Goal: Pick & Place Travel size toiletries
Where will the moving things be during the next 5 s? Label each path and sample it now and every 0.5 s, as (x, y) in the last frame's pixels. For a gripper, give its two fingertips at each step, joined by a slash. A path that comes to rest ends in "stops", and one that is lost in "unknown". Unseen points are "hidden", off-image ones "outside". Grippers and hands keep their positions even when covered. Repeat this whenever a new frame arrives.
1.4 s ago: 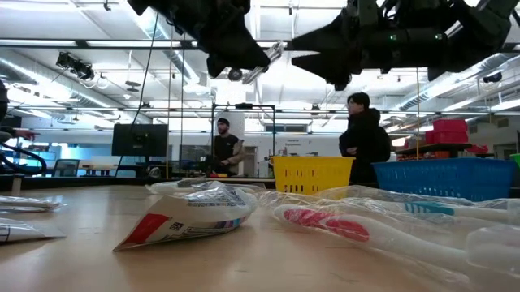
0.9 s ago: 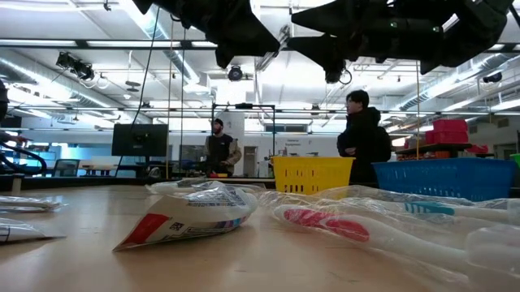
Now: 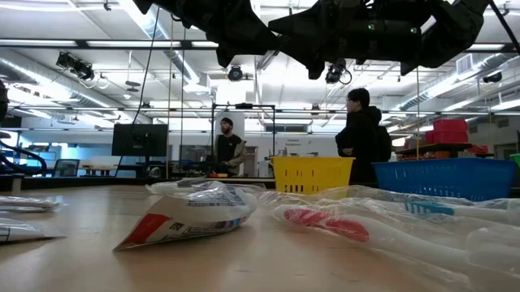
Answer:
silver nail clipper: (271, 52) (271, 52) (271, 53) (275, 56) (295, 71) (364, 102) (425, 137) hidden hidden hidden hidden
robot's left gripper: (278, 52)/(280, 48) (278, 54)/(280, 50) (278, 54)/(280, 49) (277, 56)/(280, 49) (270, 69)/(274, 58) (266, 74)/(271, 65) (266, 73)/(272, 63) (266, 74)/(272, 64) (266, 74)/(272, 64) (266, 74)/(272, 64) (260, 70)/(260, 56)
robot's right gripper: (268, 26)/(267, 39) (269, 29)/(268, 37) (269, 29)/(268, 35) (269, 35)/(268, 40) (272, 52)/(273, 56) (348, 81)/(349, 85) (413, 145)/(416, 148) (410, 147)/(414, 149) (394, 138)/(399, 143) (339, 67)/(342, 75) (337, 81)/(339, 88)

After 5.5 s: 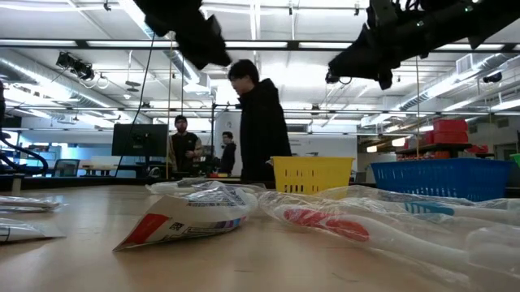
dark disposable razor: hidden hidden hidden hidden hidden hidden hidden hidden (47, 148) (175, 117) (288, 95)
robot's left gripper: (228, 65)/(216, 46) (97, 118)/(88, 99) (30, 134)/(9, 116) outside outside outside outside outside outside (212, 119)/(211, 119) (291, 84)/(292, 84)
robot's right gripper: (328, 65)/(330, 72) (326, 59)/(328, 66) (326, 59)/(328, 66) (326, 59)/(328, 66) (326, 59)/(328, 66) (326, 59)/(328, 65) (326, 59)/(328, 66) (326, 59)/(328, 66) (326, 59)/(328, 66) (328, 63)/(330, 70) (373, 120)/(373, 124)

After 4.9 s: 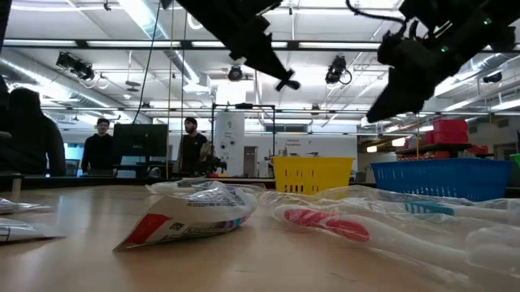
dark disposable razor: (288, 82) (288, 149) hidden hidden hidden hidden hidden hidden hidden hidden hidden
wrapped green and white toothbrush: (206, 190) (206, 190) (206, 190) (206, 190) (206, 190) (206, 190) (213, 190) (214, 190) (215, 190) (221, 186) (232, 175)
robot's left gripper: (287, 80)/(288, 80) (292, 145)/(293, 147) (290, 145)/(293, 151) (263, 98)/(263, 100) (203, 111)/(201, 109) (197, 165)/(196, 165) (187, 185)/(185, 186) (201, 174)/(200, 176) (181, 184)/(177, 188) (181, 195)/(177, 198) (181, 195)/(180, 196)
robot's right gripper: (367, 117)/(368, 121) (362, 106)/(361, 110) (360, 103)/(359, 107) (357, 99)/(355, 103) (339, 76)/(339, 82) (338, 88)/(338, 97) stops

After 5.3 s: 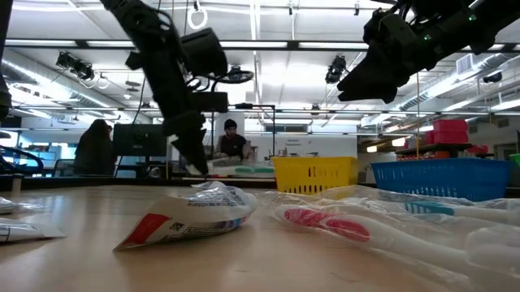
wrapped green and white toothbrush: (239, 169) (263, 151) (286, 141) (297, 160) (292, 166) stops
robot's left gripper: (205, 172)/(205, 174) (240, 106)/(240, 108) (263, 141)/(262, 144) (266, 147)/(262, 153) (271, 129)/(267, 139) (234, 93)/(235, 96) (201, 91)/(204, 90) (201, 99)/(200, 97) (203, 96)/(201, 95) (210, 84)/(209, 81) (209, 86)/(208, 83)
robot's right gripper: (337, 88)/(338, 98) (337, 89)/(339, 98) (338, 90)/(340, 100) (339, 91)/(339, 100) (339, 91)/(339, 100) (338, 89)/(339, 100) (332, 77)/(334, 89) (317, 53)/(317, 68) (287, 33)/(287, 54) (252, 52)/(257, 70) (292, 99)/(292, 119)

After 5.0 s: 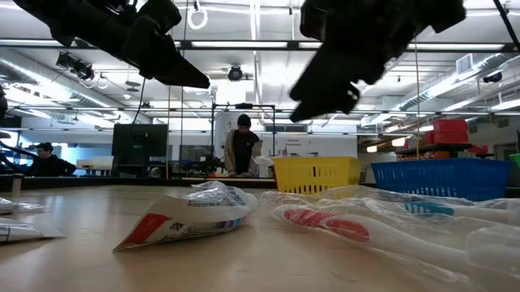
robot's right gripper: (292, 99)/(292, 119) (407, 155)/(399, 173) (425, 208)/(416, 216) (371, 160)/(360, 174) (244, 136)/(252, 150) (189, 134)/(208, 145) (201, 163)/(221, 170) (202, 178)/(221, 182) (214, 150)/(226, 154) (208, 195)/(221, 194) (215, 197)/(220, 195)

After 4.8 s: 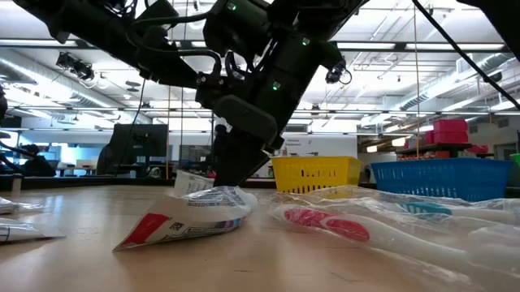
white printed tube: (207, 187) (226, 174) (327, 110) (387, 71) hidden hidden hidden hidden hidden hidden hidden
robot's right gripper: (216, 198)/(222, 195) (217, 196)/(220, 195) (274, 123)/(275, 126) (461, 30)/(454, 37) outside outside outside outside outside outside outside

